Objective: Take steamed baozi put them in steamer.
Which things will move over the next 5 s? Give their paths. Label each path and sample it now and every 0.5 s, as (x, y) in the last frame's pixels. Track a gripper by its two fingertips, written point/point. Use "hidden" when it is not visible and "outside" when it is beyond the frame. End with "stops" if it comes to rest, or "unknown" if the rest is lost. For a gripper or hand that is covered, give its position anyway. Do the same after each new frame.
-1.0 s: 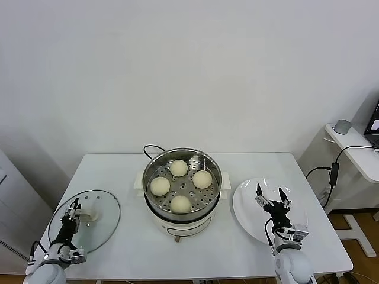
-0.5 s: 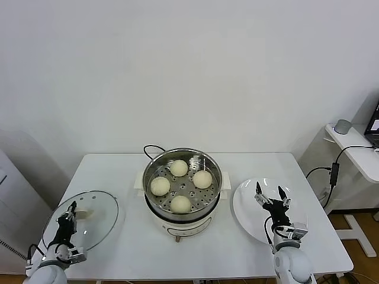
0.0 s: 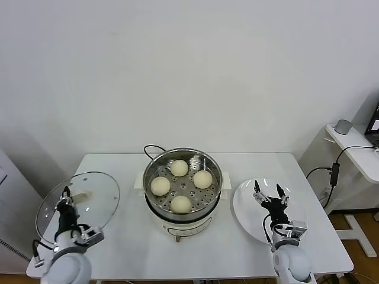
glass lid with cream handle: (78, 207) (107, 189) (142, 173) (177, 169) (185, 174) (183, 177) (183, 179) stops
robot's left gripper: (64, 190)/(65, 191) (80, 172)/(81, 173) (122, 151)/(122, 153) (169, 145)/(169, 147) (176, 150)/(176, 151) (176, 153)/(177, 155) (176, 155)/(176, 156) (175, 157)/(175, 159) (177, 158)/(177, 160) (177, 157)/(178, 165) (169, 157)/(176, 174)
robot's right gripper: (279, 186)/(259, 182) (282, 187)/(262, 182) (285, 189)/(265, 185) (287, 193)/(267, 188) (286, 193)/(266, 189) (285, 195)/(265, 190) stops

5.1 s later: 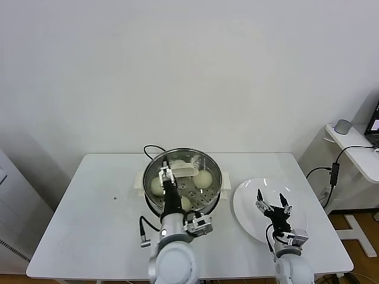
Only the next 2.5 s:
robot's left gripper: (166, 157)/(174, 175) (119, 159)/(137, 174) (92, 175)/(118, 183) (90, 191)/(117, 196) (98, 211)/(124, 216) (101, 219)/(127, 224)
robot's right gripper: (282, 195)/(262, 190) (276, 194)/(256, 191) (271, 194)/(250, 193) (271, 207)/(249, 207) (270, 214)/(248, 214) (272, 215)/(249, 215)

